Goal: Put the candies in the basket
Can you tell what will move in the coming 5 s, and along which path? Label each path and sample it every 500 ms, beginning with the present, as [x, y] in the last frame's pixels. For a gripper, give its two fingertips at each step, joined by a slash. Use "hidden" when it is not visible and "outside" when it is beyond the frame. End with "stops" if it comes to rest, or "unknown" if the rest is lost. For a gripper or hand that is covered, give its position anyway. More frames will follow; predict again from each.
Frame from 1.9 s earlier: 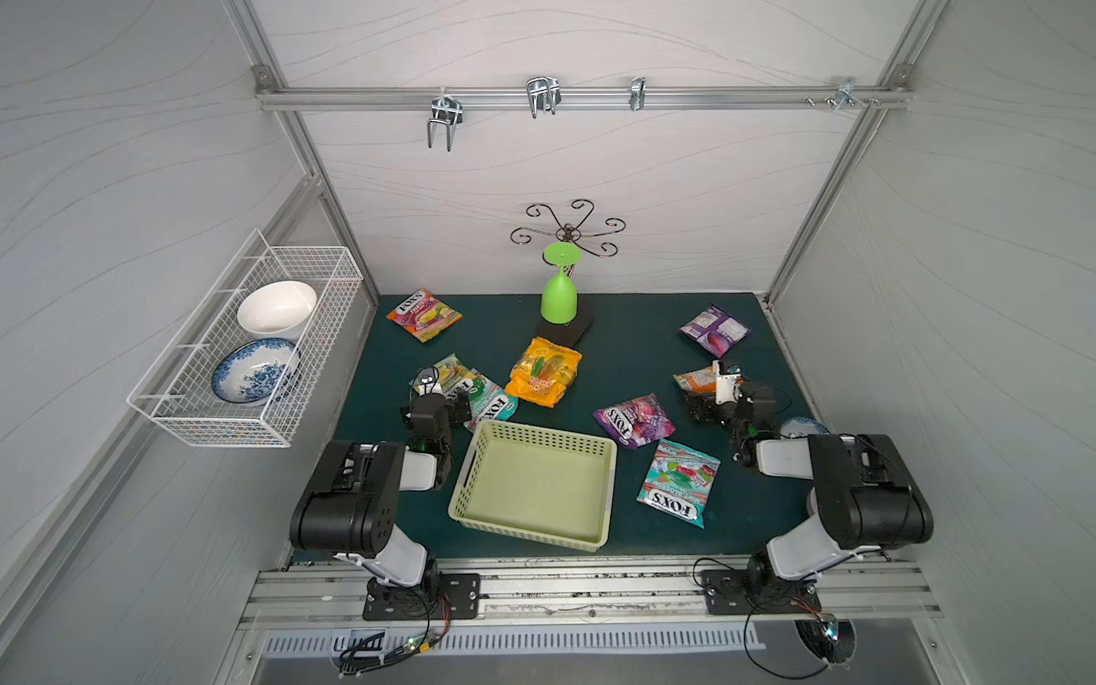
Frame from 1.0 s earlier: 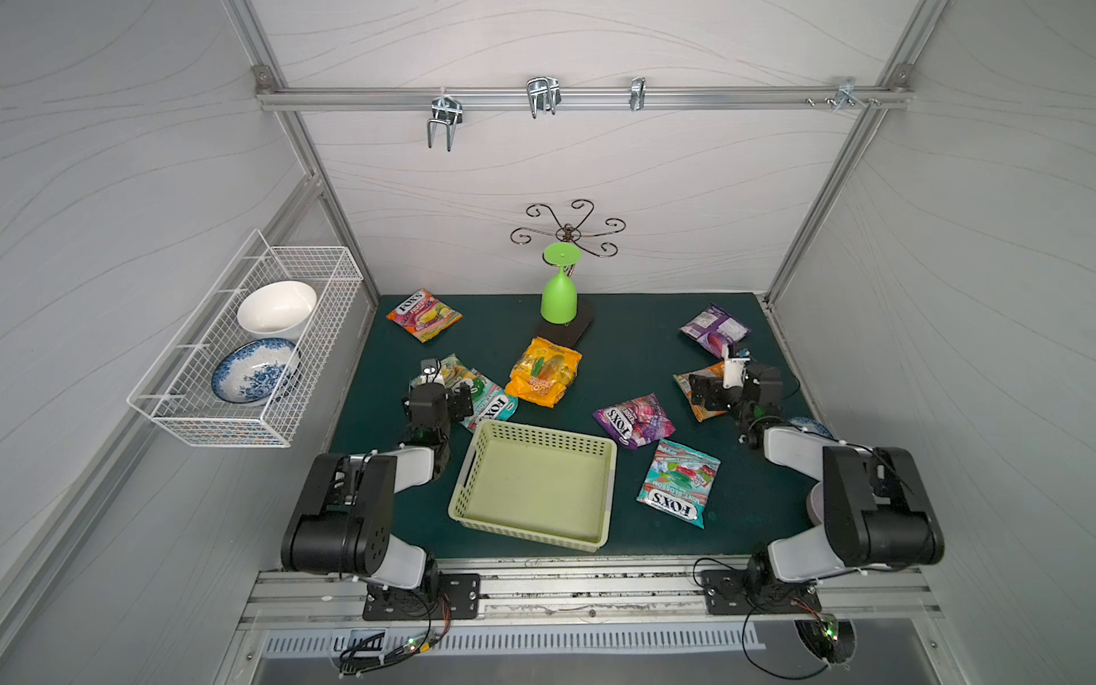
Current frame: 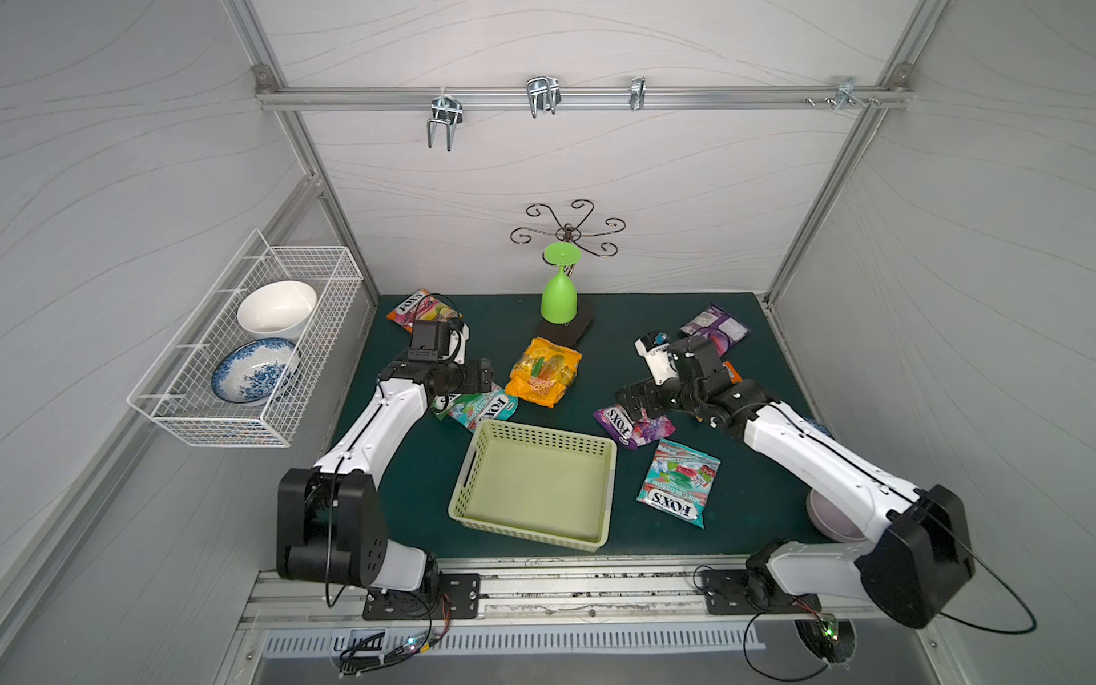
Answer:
yellow candy bag: [545, 372] [545, 372] [545, 372] [545, 372] [506, 367] [481, 371] stops
teal Fox's candy bag: [481, 401] [481, 401] [481, 401] [481, 401] [465, 410] [446, 418] stops
green candy bag: [447, 384] [447, 384] [447, 384] [447, 384] [434, 388] [417, 393] stops
left gripper: [490, 366]/[490, 385] [506, 363]/[505, 381] [519, 360]/[518, 377] [519, 367]/[519, 375] [483, 365]/[483, 372] [462, 368]/[462, 375] [460, 365]/[460, 377] stops
right gripper: [620, 396]/[627, 416] [614, 413]/[624, 433] [610, 427]/[622, 448] [610, 428]/[622, 449] [605, 434]/[619, 455] [579, 438]/[595, 457] [557, 434]/[571, 452] [541, 431]/[552, 446] [543, 432]/[551, 444] [553, 434]/[558, 441] [579, 428]/[584, 435]

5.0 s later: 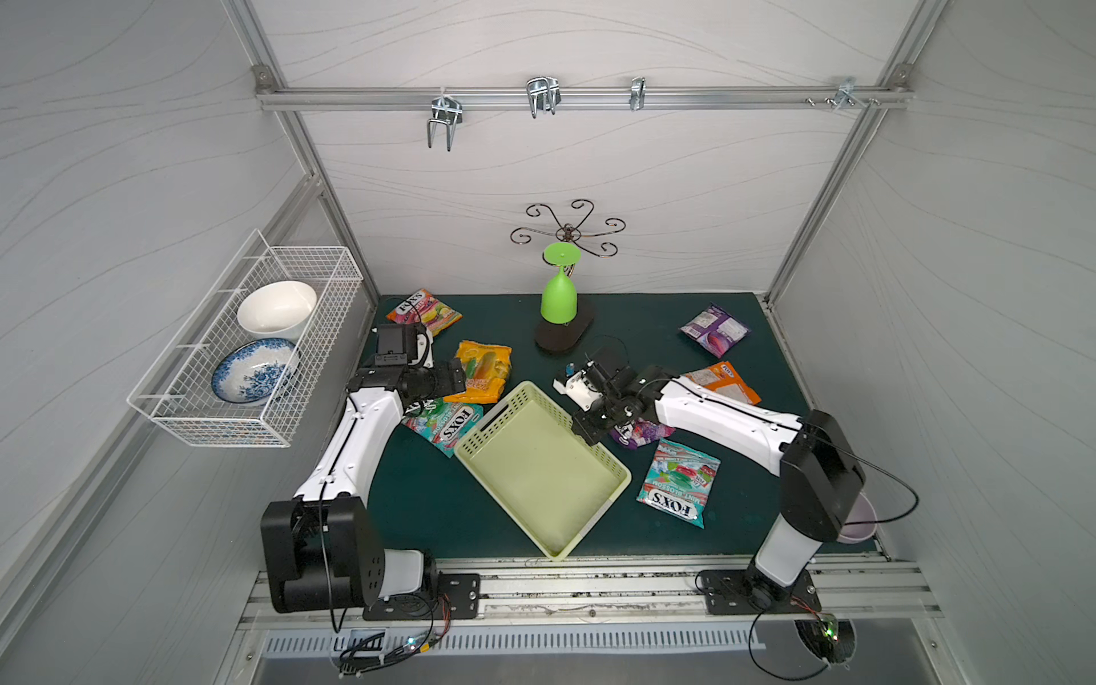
light green plastic basket: [541, 468] [550, 449] [578, 432] [588, 421] stops
purple Fox's candy bag: [635, 421] [639, 421] [653, 420] [661, 420] [663, 421] [663, 421] [663, 421] [663, 421] [662, 420] [666, 388] [652, 361]
left gripper: [464, 370]/[464, 384] [462, 370]/[462, 384] [462, 370]/[462, 384] [462, 370]/[462, 384] [464, 370]/[464, 384] [470, 370]/[470, 385] [485, 378]/[481, 393] [501, 394]/[491, 412] stops
right gripper: [579, 428]/[584, 435] [592, 425]/[596, 432] [620, 420]/[622, 427] [629, 414]/[630, 421] [627, 406]/[629, 415] [664, 390]/[667, 405] [683, 400]/[690, 414] [688, 410]/[698, 425] [687, 417]/[694, 426] [685, 383]/[687, 389] [664, 352]/[668, 359]

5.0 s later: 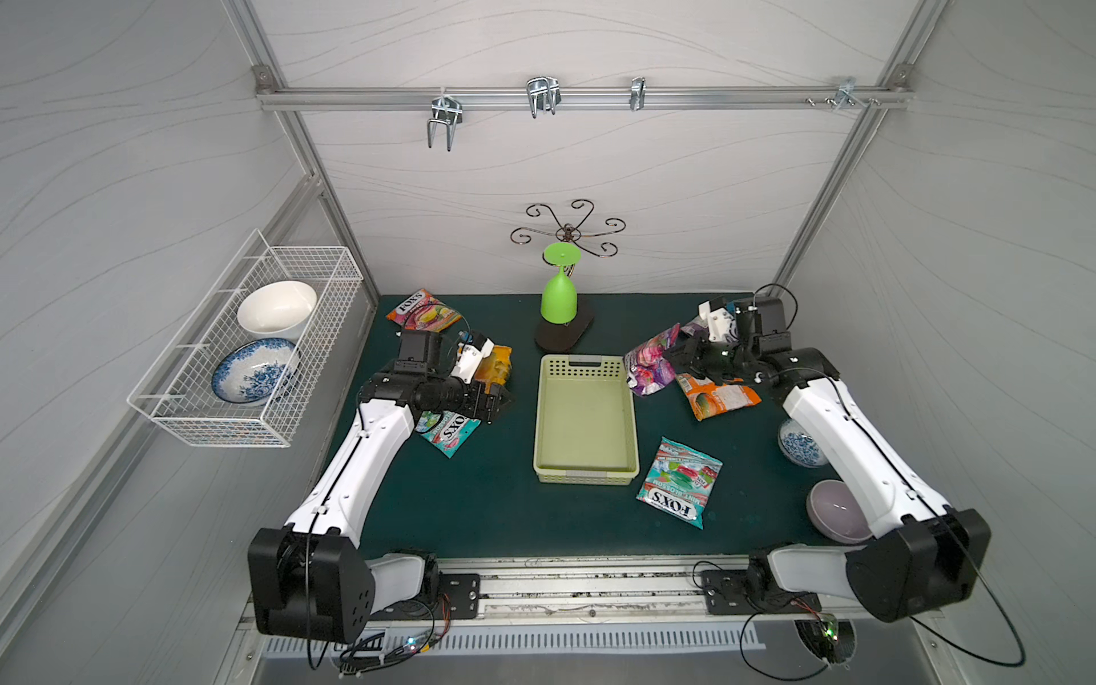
purple Fox's candy bag: [656, 360] [602, 384] [574, 382] [577, 398] stops
right gripper: [668, 351]/[671, 358] [615, 367]/[617, 374] [586, 366]/[587, 373] [592, 378]/[595, 386] [570, 388]/[573, 396] [562, 394]/[567, 404] [569, 395]/[575, 408] [599, 390]/[605, 408] [651, 384]/[654, 404] [663, 379]/[667, 399] [664, 380]/[673, 396]

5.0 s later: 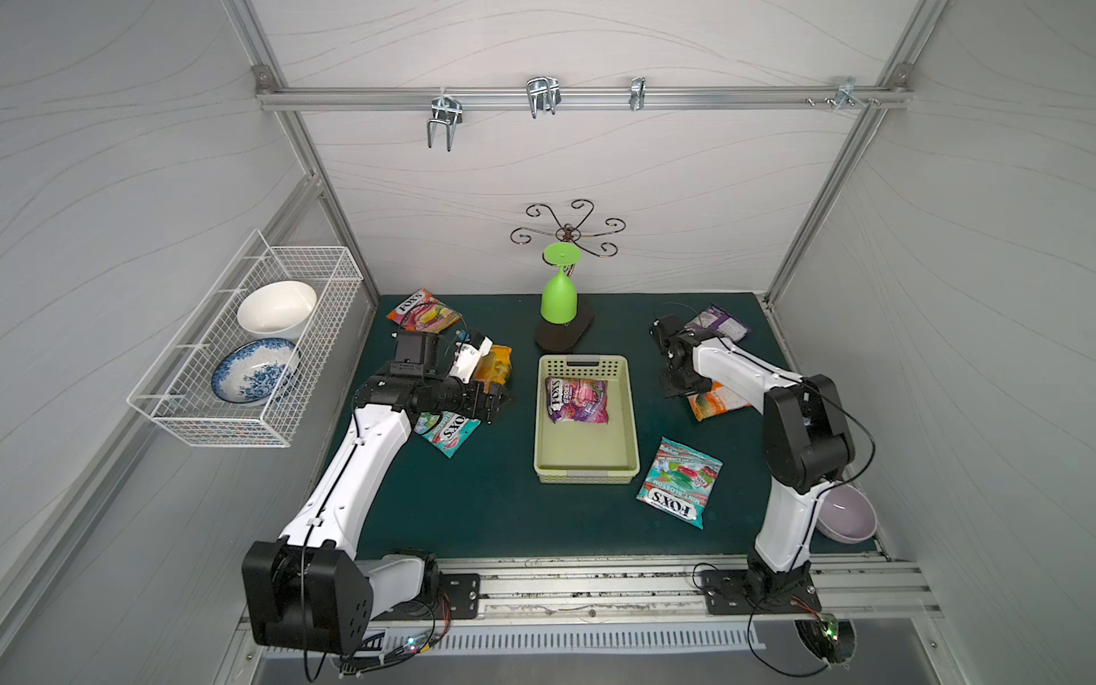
orange Fox's candy bag: [716, 389] [716, 389] [715, 390] [710, 389] [692, 390] [681, 384] [654, 383] [605, 400] [564, 410] [560, 426] [558, 429]
right gripper: [664, 380]/[673, 396] [663, 384]/[677, 397] [670, 389]/[680, 396] [678, 384]/[683, 388] [681, 371]/[685, 377] [686, 361]/[689, 368] [660, 362]/[662, 369] [607, 375]/[609, 382] [568, 384]/[570, 391] [554, 398]/[557, 403] [549, 401]/[552, 408]

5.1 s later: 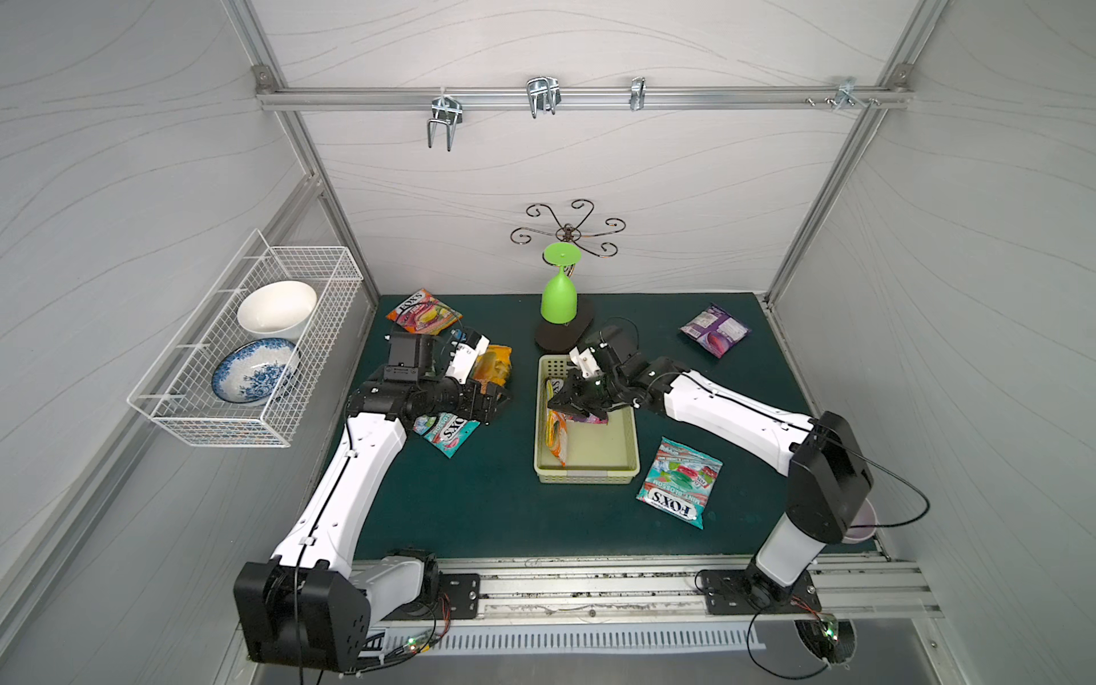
orange Fox's candy bag: [557, 428] [575, 431] [586, 438] [578, 449] [575, 450] [575, 450] [575, 450] [581, 456] stops
left gripper: [509, 396]/[497, 416] [509, 396]/[497, 416] [509, 396]/[497, 416] [510, 396]/[497, 416] [510, 396]/[497, 416] [508, 395]/[496, 415] [502, 392]/[493, 412] [487, 385]/[482, 406] [470, 383]/[468, 403] [457, 387]/[455, 406] [444, 393]/[443, 410]
right gripper: [548, 401]/[551, 408] [584, 406]/[586, 413] [605, 416]/[606, 423] [605, 430]/[607, 437] [602, 425]/[606, 437] [616, 407]/[619, 424] [620, 411]/[625, 429] [619, 409]/[625, 427] [621, 404]/[625, 424] [634, 394]/[637, 416] [651, 381]/[654, 403]

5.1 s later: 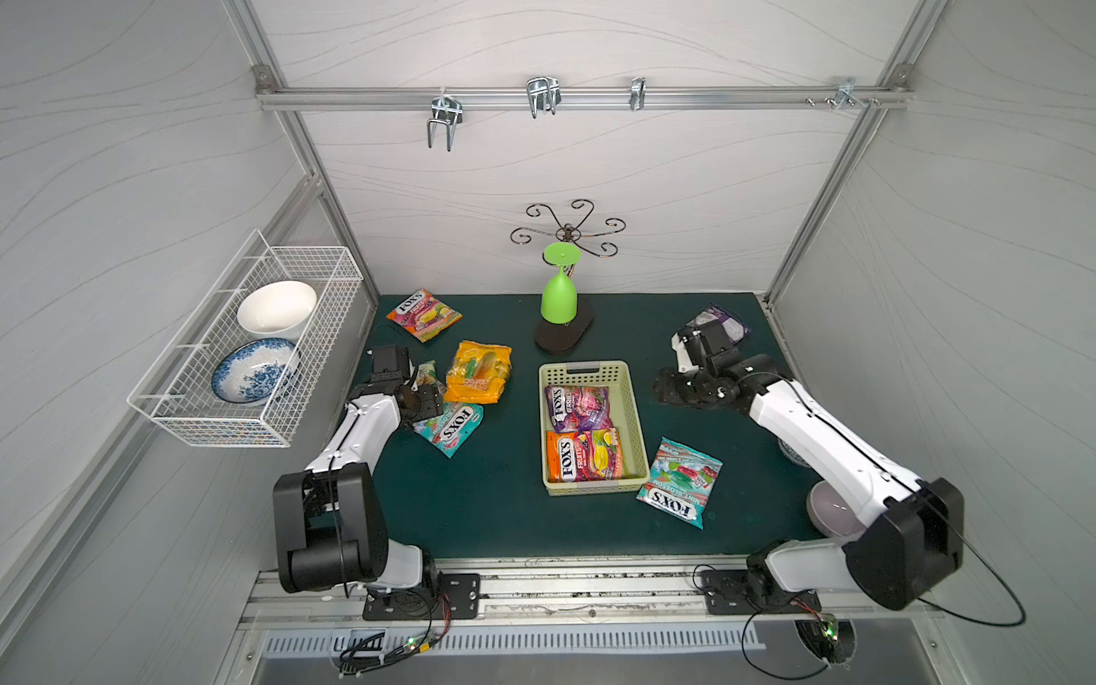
green candy bag: [414, 394] [414, 394] [415, 394] [417, 393] [421, 388] [425, 370] [451, 341] [514, 355] [554, 376] [564, 381] [570, 378]
left gripper: [442, 394]/[440, 411] [439, 406]/[435, 425] [434, 423]/[422, 438] [429, 419]/[414, 435] [422, 411]/[414, 420] [416, 383]/[410, 390] [423, 348]/[419, 354] [478, 353]/[475, 360] [523, 368]/[520, 374] [540, 376]/[533, 387] [546, 375]/[533, 394]
right gripper: [654, 378]/[658, 401] [681, 380]/[682, 403] [688, 385]/[688, 409] [689, 385]/[689, 409] [690, 385]/[690, 409] [684, 384]/[686, 408] [669, 384]/[675, 408] [631, 393]/[648, 417] [596, 394]/[621, 415] [585, 389]/[605, 405] [589, 387]/[601, 397]

